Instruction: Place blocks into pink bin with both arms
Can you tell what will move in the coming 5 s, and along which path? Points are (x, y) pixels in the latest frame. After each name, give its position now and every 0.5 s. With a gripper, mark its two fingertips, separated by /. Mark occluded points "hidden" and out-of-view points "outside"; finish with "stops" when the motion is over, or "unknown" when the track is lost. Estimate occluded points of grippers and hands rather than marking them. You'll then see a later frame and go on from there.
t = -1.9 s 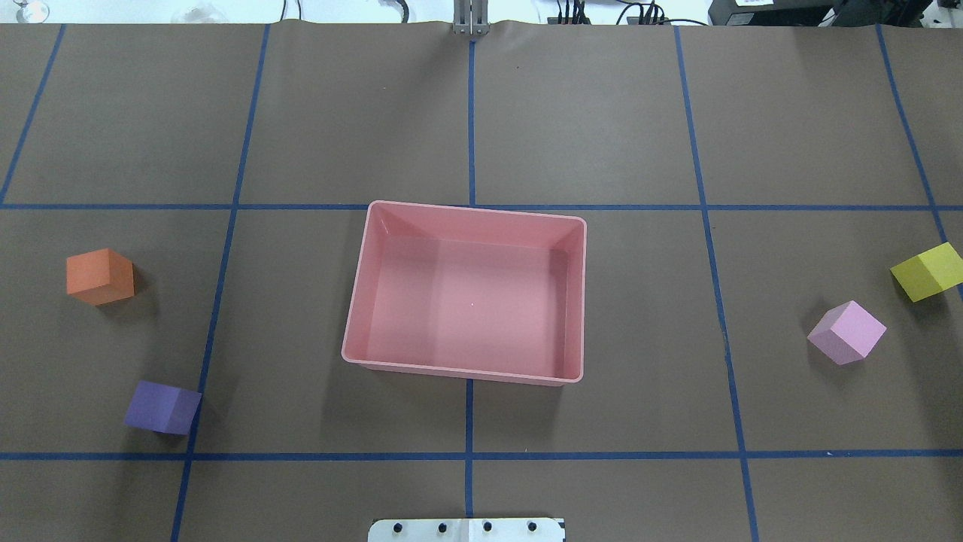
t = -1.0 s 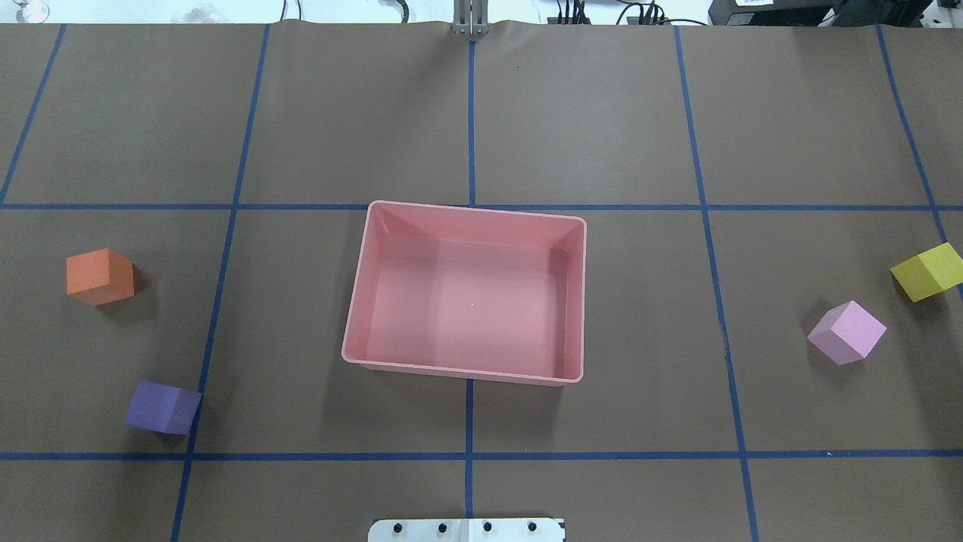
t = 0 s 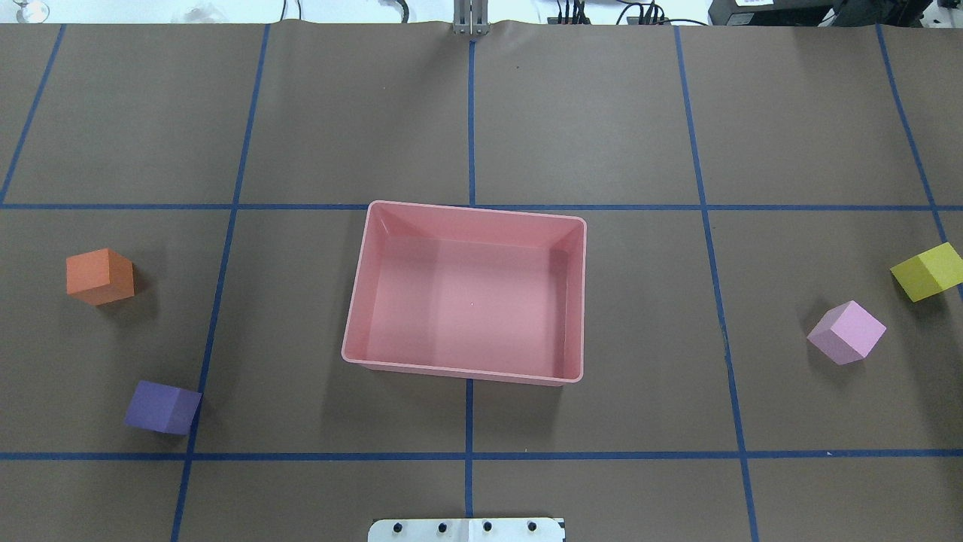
orange block: (99, 277) (99, 277) (99, 277) (98, 278) (98, 278) (104, 275) (167, 243) (310, 251) (444, 316) (468, 343) (465, 342)
robot's left gripper: outside outside (29, 231)/(82, 231) (63, 262)/(119, 259) (60, 280)/(116, 278) (81, 279)/(119, 279) (140, 248)/(177, 249) (300, 242)/(336, 241) (423, 304)/(466, 305) (344, 270)/(404, 287) (122, 149)/(165, 186)
robot's right gripper: outside outside outside outside outside outside outside outside outside outside (944, 253)/outside

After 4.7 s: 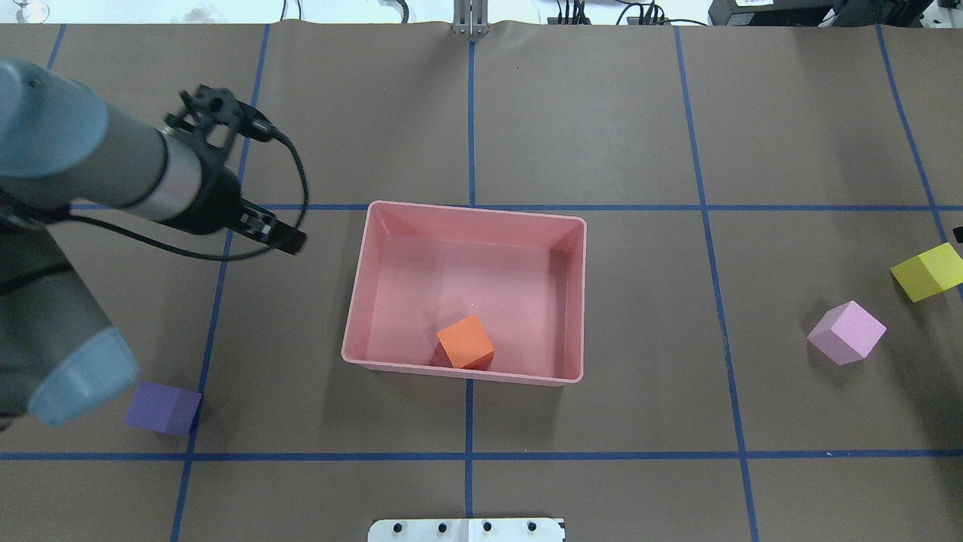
yellow block: (928, 271) (928, 271) (928, 271) (929, 271) (932, 269) (917, 253) (839, 198) (719, 194) (584, 228) (504, 258) (512, 282)
robot's left gripper: (251, 216)/(305, 245) (47, 118)/(85, 158) (11, 116)/(47, 157) (8, 119)/(45, 159) (7, 121)/(45, 161) (8, 120)/(45, 160) (9, 120)/(48, 159) (17, 113)/(61, 148) (33, 111)/(79, 141) (57, 124)/(103, 151) (94, 165)/(142, 180)
robot's right gripper: (949, 239)/outside (947, 263)/outside (930, 279)/outside (922, 284)/outside (907, 277)/(950, 259) (889, 257)/(917, 247) (827, 189)/(854, 189) (677, 139)/(702, 151) (527, 168)/(559, 182) (483, 235)/(541, 250) (547, 217)/(614, 226)

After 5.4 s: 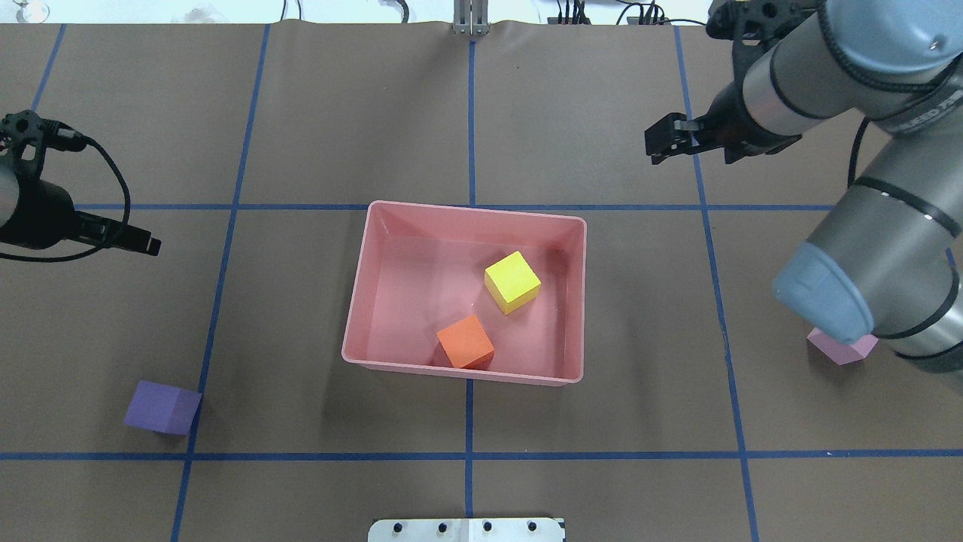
purple block: (163, 408) (163, 408) (163, 408) (163, 408) (185, 402) (238, 385) (366, 324) (397, 304) (415, 290) (421, 285) (421, 285)
robot's left gripper: (103, 237)/(156, 249) (96, 321)/(148, 340) (115, 365)/(167, 381) (137, 401)/(190, 415) (154, 408)/(194, 417) (222, 385)/(257, 394) (358, 325)/(394, 330) (368, 286)/(422, 288) (266, 222)/(323, 238) (198, 191)/(254, 216) (194, 190)/(249, 214)
robot's right gripper: (652, 159)/(718, 159) (789, 141)/(852, 130) (868, 155)/(922, 144) (882, 162)/(937, 151) (885, 167)/(939, 156) (894, 178)/(947, 166) (904, 194)/(957, 182) (901, 196)/(953, 185) (862, 239)/(905, 221) (826, 304)/(864, 274) (827, 349)/(861, 314)

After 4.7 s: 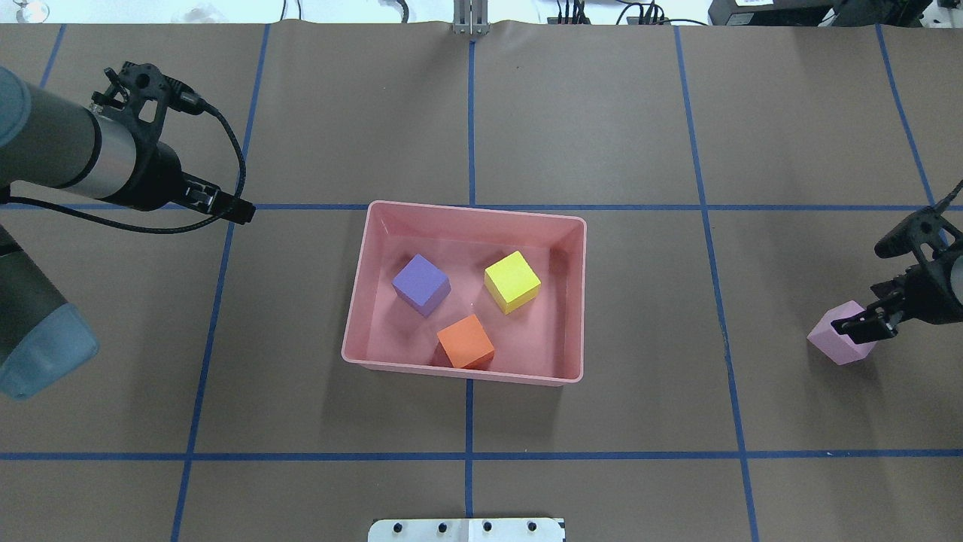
pink block: (846, 333) (845, 332) (840, 326) (760, 268) (662, 216) (545, 227) (484, 249) (458, 252) stops
robot's left gripper: (194, 190)/(250, 214) (194, 190)/(249, 214) (195, 190)/(250, 214) (194, 191)/(249, 214) (194, 192)/(250, 215) (197, 196)/(253, 219) (199, 198)/(254, 220) (199, 199)/(255, 220) (176, 199)/(231, 221) (43, 145)/(101, 179) outside
robot's right gripper: (827, 328)/(863, 296) (825, 355)/(858, 321) (820, 343)/(844, 320) (761, 290)/(789, 276) (643, 203)/(673, 208) (519, 220)/(553, 228) (468, 288)/(528, 294) (511, 280)/(576, 286) (605, 216)/(671, 217) (768, 175)/(831, 159) (958, 174)/outside

